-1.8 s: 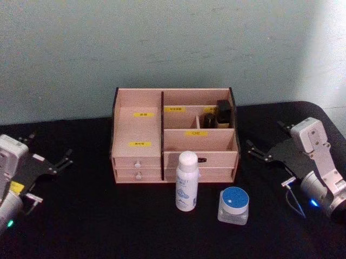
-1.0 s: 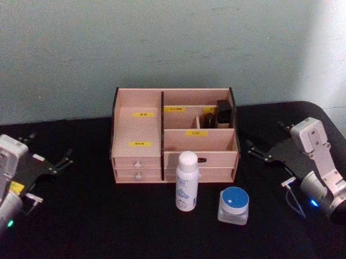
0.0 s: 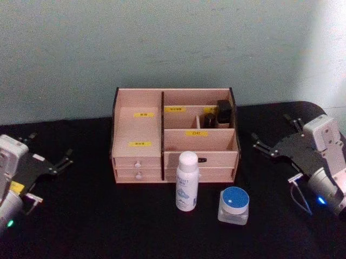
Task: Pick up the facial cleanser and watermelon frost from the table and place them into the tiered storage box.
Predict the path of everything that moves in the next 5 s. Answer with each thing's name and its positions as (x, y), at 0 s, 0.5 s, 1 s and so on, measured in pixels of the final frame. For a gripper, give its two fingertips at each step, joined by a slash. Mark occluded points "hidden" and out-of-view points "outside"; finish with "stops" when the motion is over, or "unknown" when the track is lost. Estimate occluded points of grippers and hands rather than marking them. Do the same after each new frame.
white spray bottle: (187, 181) (187, 181) (187, 181) (187, 181) (187, 181) (187, 181) (187, 181) (187, 181) (187, 181) (187, 181) (188, 165)
robot's right gripper: (255, 135)/(285, 117) (242, 149)/(270, 123) (222, 185)/(242, 152) (203, 193)/(221, 163) (190, 192)/(207, 164) (181, 188)/(198, 161) (175, 188)/(193, 162) (175, 188)/(194, 162) (176, 187)/(193, 163) (179, 182)/(189, 167) (178, 185)/(188, 168)

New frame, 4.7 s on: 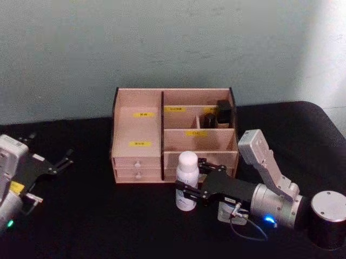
white spray bottle: (187, 181) (188, 155) (189, 129) (190, 103) (185, 96) (182, 101) (182, 106) (184, 111) (185, 112) stops
robot's right gripper: (179, 182)/(189, 167) (178, 184)/(187, 167) (180, 134)/(192, 119) (181, 100)/(195, 87) (175, 94)/(189, 83) (172, 100)/(186, 88) (173, 108)/(187, 97) (175, 111)/(189, 100) (175, 112)/(189, 100) (171, 116)/(194, 97) (177, 103)/(202, 84)

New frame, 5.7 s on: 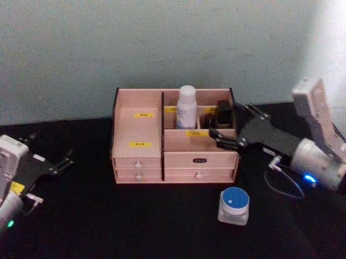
robot's right gripper: (213, 133)/(236, 108) (226, 174)/(246, 147) (227, 205)/(245, 178) (229, 206)/(247, 180) (228, 209)/(246, 183) (228, 210)/(247, 185) stops

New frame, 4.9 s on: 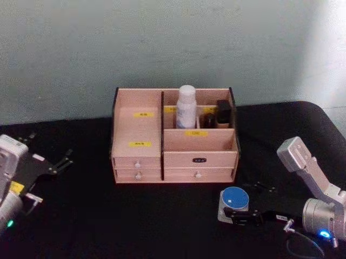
clear jar with blue lid: (234, 206) (234, 205) (234, 205) (235, 205) (235, 205) (224, 195) (211, 182) (198, 170) (177, 156) (157, 145) (144, 137)
robot's right gripper: (227, 210)/(245, 187) (227, 210)/(245, 187) (229, 207)/(242, 190) (229, 207)/(242, 190) (229, 207)/(242, 189) (228, 199)/(241, 182) (219, 189)/(232, 170) (195, 175)/(206, 154) (172, 160)/(183, 139) (150, 146)/(161, 126) (137, 142)/(148, 122)

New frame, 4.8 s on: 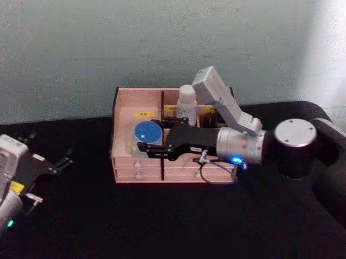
clear jar with blue lid: (146, 140) (139, 133) stops
robot's right gripper: (141, 144)/(152, 124) (133, 136)/(146, 118) (133, 131)/(146, 115) (135, 131)/(148, 114) (133, 132)/(149, 112) (134, 130)/(152, 107) (153, 132)/(172, 106) (209, 165)/(227, 138) (270, 127)/(304, 118) (260, 140)/(293, 131) (261, 139)/(294, 130)

